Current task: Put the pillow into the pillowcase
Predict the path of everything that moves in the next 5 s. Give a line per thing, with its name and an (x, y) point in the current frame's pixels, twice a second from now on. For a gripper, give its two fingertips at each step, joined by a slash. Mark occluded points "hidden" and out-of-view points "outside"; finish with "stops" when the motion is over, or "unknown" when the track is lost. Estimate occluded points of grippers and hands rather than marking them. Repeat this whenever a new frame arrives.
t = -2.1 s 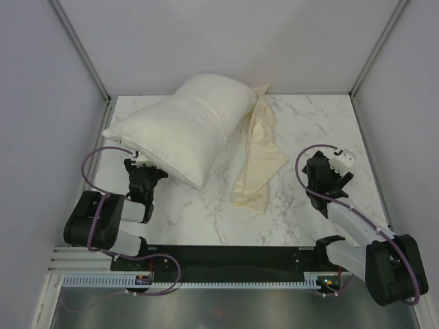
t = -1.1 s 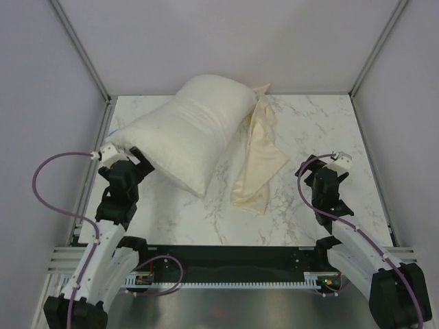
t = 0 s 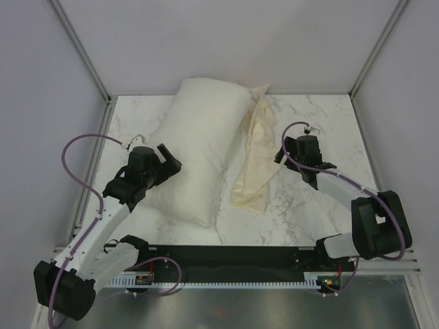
cream pillowcase: (259, 156) (259, 156) (276, 150) (297, 156) (300, 160) (295, 161) (289, 167) (287, 172) (288, 173) stops
robot's left gripper: (161, 175)/(179, 164) (156, 171)/(174, 157) (151, 151)/(170, 138) (221, 159)/(244, 160) (257, 154)/(278, 155) (265, 144)/(265, 144) (215, 169)/(215, 169) (203, 197)/(223, 199) (241, 161)/(261, 168) (247, 154)/(261, 158) (230, 160)/(230, 160)
robot's right gripper: (277, 156)/(296, 163) (276, 160)/(279, 161) (311, 147)/(311, 147) (336, 163)/(336, 163) (338, 169)/(338, 169) (336, 167)/(336, 167) (343, 164)/(343, 164) (338, 144)/(354, 161) (304, 157)/(320, 167) (312, 160)/(329, 171) (314, 165)/(329, 175)

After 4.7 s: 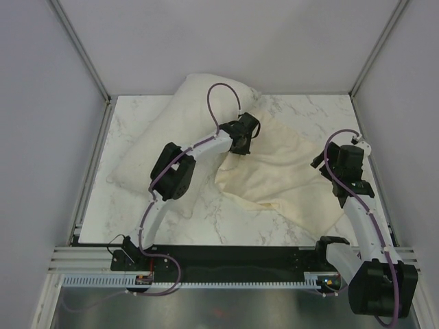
cream pillowcase: (288, 173) (287, 178) (292, 178) (290, 163) (285, 152) (285, 152) (283, 153) (267, 158) (247, 163) (239, 164) (236, 167)
robot's left gripper: (243, 154)/(243, 154) (219, 141)/(219, 141) (216, 142)/(216, 142) (239, 79)/(239, 79) (210, 118)/(233, 114) (258, 182)/(278, 192) (282, 196)/(282, 196) (234, 167)/(234, 167) (212, 158)/(212, 158) (194, 163)/(194, 163) (187, 180)/(187, 180)
robot's right gripper: (315, 159)/(331, 171) (313, 165)/(329, 176) (307, 166)/(322, 175) (312, 160)/(327, 170) (311, 159)/(327, 170) (328, 162)/(345, 178) (340, 158)/(356, 176) (317, 174)/(333, 188) (289, 192)/(303, 200) (279, 187)/(293, 195) (264, 163)/(279, 169)

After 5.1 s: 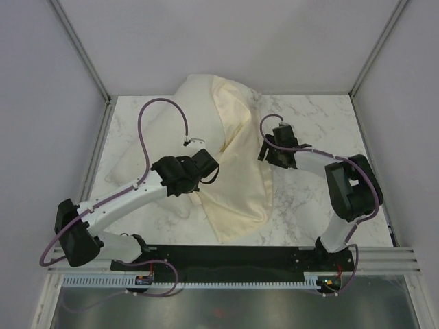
white pillow: (186, 144) (186, 144) (186, 144) (186, 144) (186, 144) (186, 144) (182, 142) (174, 138) (174, 140) (152, 148) (147, 149)
cream pillowcase: (235, 168) (229, 174) (241, 175) (269, 186) (278, 184) (282, 184) stops
robot's left gripper: (186, 182)/(186, 182) (174, 185)/(174, 185) (178, 185)/(178, 185) (206, 187)/(206, 187) (199, 181)/(220, 187) (177, 173)/(201, 174) (169, 176)/(192, 173) (137, 173)/(154, 157) (146, 150)/(164, 135) (166, 147)/(188, 139) (187, 147)/(206, 146)
robot's right gripper: (260, 158)/(275, 163) (262, 146)/(271, 148) (279, 146)/(279, 146) (347, 162)/(347, 162) (336, 139)/(350, 154) (258, 151)/(277, 155) (292, 141)/(301, 146) (290, 139)/(307, 149) (257, 112)/(273, 117) (213, 154)/(225, 151) (221, 165)/(233, 159)

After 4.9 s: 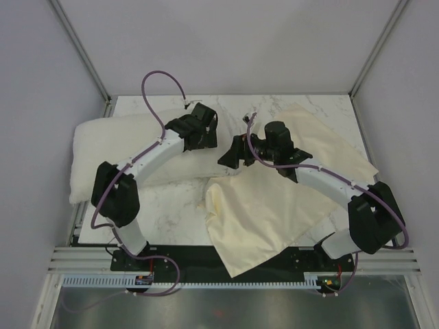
white pillow: (149, 149) (137, 147) (134, 146) (134, 147) (130, 144) stops
cream pillowcase: (283, 186) (284, 185) (291, 180) (293, 180) (292, 181) (292, 181) (291, 171) (290, 167) (289, 170) (289, 174) (289, 174)
robot's left gripper: (186, 145)/(209, 143) (165, 140)/(165, 140) (151, 139)/(151, 139) (153, 141)/(153, 141) (143, 140)/(143, 140) (137, 139)/(137, 139) (140, 140)/(140, 140) stops
robot's right gripper: (219, 161)/(231, 156) (219, 196)/(233, 185) (232, 178)/(232, 178) (244, 191)/(258, 186) (218, 182)/(232, 171) (216, 187)/(224, 183) (211, 147)/(220, 149) (209, 163)/(221, 160) (219, 209)/(230, 203) (240, 224)/(253, 217) (220, 214)/(228, 208)

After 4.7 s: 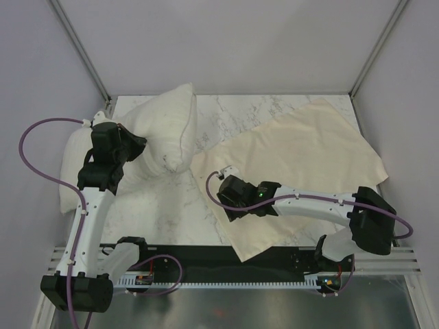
white pillow: (130, 145) (130, 145) (130, 145) (130, 146) (134, 150) (136, 154) (138, 154) stops
cream pillowcase: (289, 174) (289, 174) (289, 174) (290, 173) (290, 170) (291, 170) (296, 165) (298, 163) (298, 161) stops
robot's left gripper: (143, 140)/(143, 140) (142, 140)/(142, 140) (141, 140)/(141, 140) (141, 140)/(141, 140) (155, 150)/(155, 150) (153, 151)/(153, 151) (168, 152)/(168, 152) (190, 151)/(190, 151) (190, 146)/(190, 146) (181, 146)/(181, 146) (173, 146)/(173, 146)
robot's right gripper: (228, 214)/(240, 207) (219, 219)/(226, 213) (219, 222)/(220, 220) (219, 211)/(219, 211) (240, 186)/(240, 186) (249, 196)/(249, 196) (250, 188)/(257, 188) (242, 180)/(250, 177) (234, 174)/(250, 166) (229, 169)/(244, 161) (223, 168)/(228, 165)

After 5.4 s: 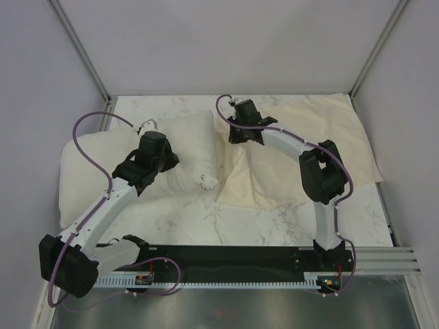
white pillow: (138, 162) (145, 168) (153, 162) (158, 159) (157, 157) (155, 154) (155, 152) (160, 152) (170, 151) (178, 157) (182, 161)
cream pillowcase: (297, 150) (298, 146) (300, 144) (299, 143) (300, 141) (300, 139) (301, 140) (304, 143) (307, 145) (312, 150) (315, 151)
robot's left gripper: (175, 157)/(175, 157) (191, 171)/(191, 171) (200, 152)/(200, 152) (203, 141)/(203, 141) (202, 138)/(202, 138) (200, 135)/(200, 135) (199, 134)/(199, 134) (203, 136)/(203, 136) (223, 146)/(223, 146) (233, 164)/(233, 164) (238, 168)/(238, 168)
robot's right gripper: (230, 141)/(230, 141) (237, 127)/(237, 127) (229, 132)/(229, 132) (235, 138)/(235, 138) (239, 146)/(253, 143) (237, 139)/(247, 139) (247, 149)/(247, 149) (242, 164)/(242, 164) (243, 136)/(243, 136) (257, 144)/(269, 141) (265, 148)/(282, 143)

